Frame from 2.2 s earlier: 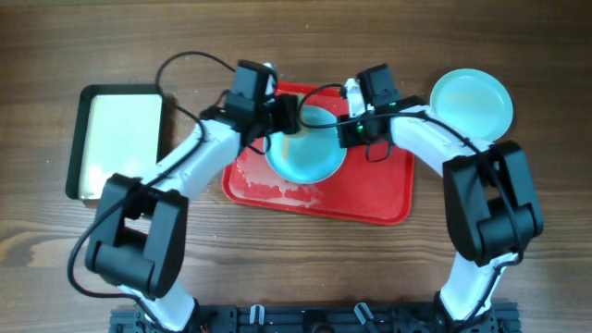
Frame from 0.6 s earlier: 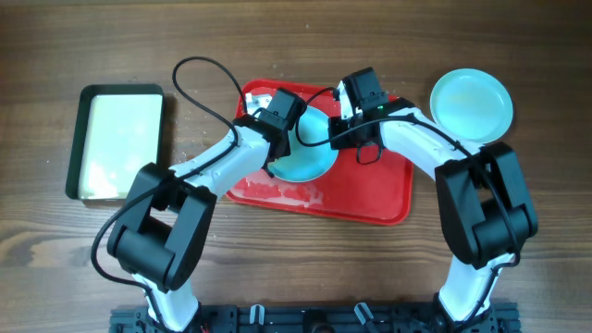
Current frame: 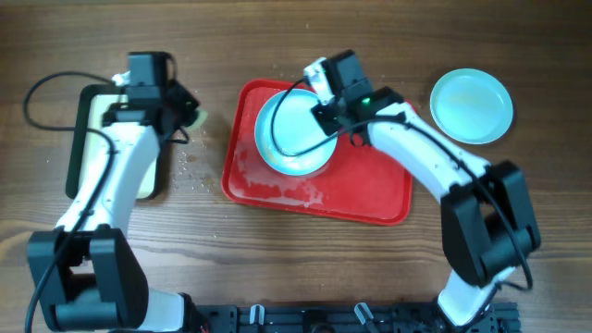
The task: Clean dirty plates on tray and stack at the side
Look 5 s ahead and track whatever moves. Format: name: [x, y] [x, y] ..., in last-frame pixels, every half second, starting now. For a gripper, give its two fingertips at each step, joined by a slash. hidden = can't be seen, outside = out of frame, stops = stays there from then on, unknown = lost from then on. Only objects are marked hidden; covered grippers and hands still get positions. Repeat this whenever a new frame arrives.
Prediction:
light blue plate: [296, 132] [283, 74] [277, 74] [271, 74] [277, 83] [369, 91] [479, 92] [472, 105] stops
green and yellow sponge: [194, 117] [122, 130] [120, 134] [117, 138] stops
robot's left gripper: [178, 106]/[178, 106] [108, 123]/[108, 123] [104, 138]/[104, 137] [91, 130]/[100, 112] [72, 136]/[92, 92] stops
robot's right gripper: [325, 103]/[325, 103] [288, 45]/[289, 44] [289, 45]/[289, 44] [287, 42]/[287, 42] [279, 78]/[279, 78] [409, 54]/[409, 54] [525, 102]/[528, 103] [464, 91]/[499, 112] [390, 111]/[431, 124] [408, 126]/[450, 129] [428, 166]/[469, 169]

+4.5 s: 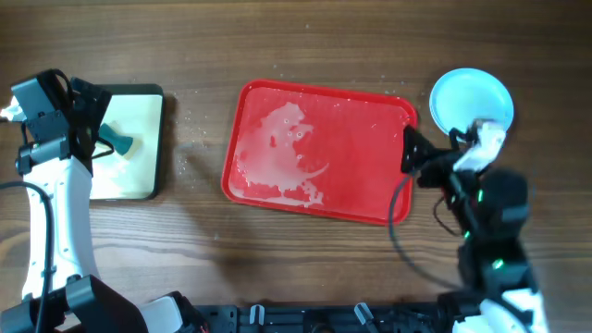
robot's left gripper: [73, 136]/[93, 92] [73, 136]/[93, 92] [73, 136]/[93, 92] [73, 136]/[93, 92] [130, 149]/[164, 118] [144, 169]/[186, 150] [156, 175]/[206, 176] [171, 174]/[220, 179] [166, 175]/[215, 178] [154, 176]/[204, 176] [154, 176]/[204, 176]
robot's right gripper: [408, 126]/[450, 129] [428, 166]/[469, 169] [422, 171]/[473, 166] stops

